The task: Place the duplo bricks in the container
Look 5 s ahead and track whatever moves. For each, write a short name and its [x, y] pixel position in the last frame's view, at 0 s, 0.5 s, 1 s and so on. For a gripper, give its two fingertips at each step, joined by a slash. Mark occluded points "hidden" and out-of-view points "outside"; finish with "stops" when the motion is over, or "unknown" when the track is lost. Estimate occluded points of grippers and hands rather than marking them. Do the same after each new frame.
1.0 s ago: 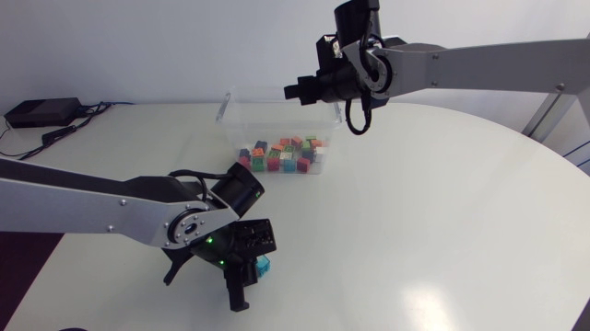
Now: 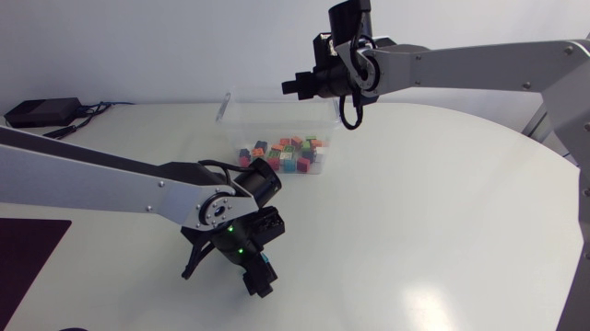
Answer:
teal duplo brick: [257, 262] [257, 262] [257, 262] hidden hidden [255, 245] [263, 163] [272, 122] [278, 142] [307, 152] [307, 152]
lime green duplo brick: hidden [299, 143] [279, 149] [273, 151] [273, 151] hidden [273, 151] stops
robot's left gripper: [251, 258]/[265, 286] [247, 252]/[254, 263] [249, 217]/[259, 231] [241, 248]/[258, 282] [249, 260]/[256, 278] [251, 267]/[255, 276] [257, 146]/[263, 155] [265, 95]/[273, 99] [268, 92]/[283, 99] [216, 59]/[250, 73] [138, 71]/[181, 89]
robot's right gripper: [298, 91]/[309, 90] [294, 95]/[311, 93] [300, 97]/[333, 93] [334, 130]/[371, 122] [378, 164]/[416, 154] [401, 190]/[439, 179] [405, 203]/[443, 191] [405, 206]/[443, 195] [408, 205]/[445, 194] [415, 198]/[455, 186] [440, 183]/[488, 173]

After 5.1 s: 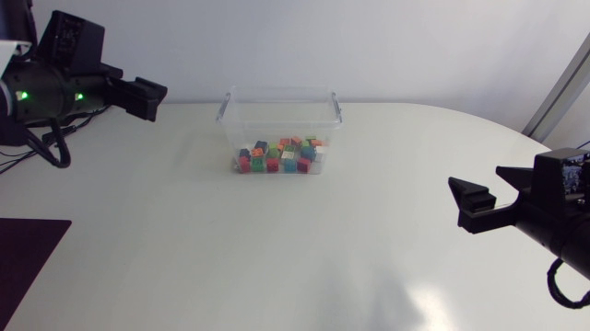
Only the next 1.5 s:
robot's left gripper: [127, 77]/[173, 95] [84, 125]/[135, 142] [66, 152]/[121, 166] [64, 180]/[119, 188]
robot's right gripper: [442, 184]/[491, 174] [462, 188]/[517, 179] [469, 198]/[526, 190] [468, 203]/[524, 197]

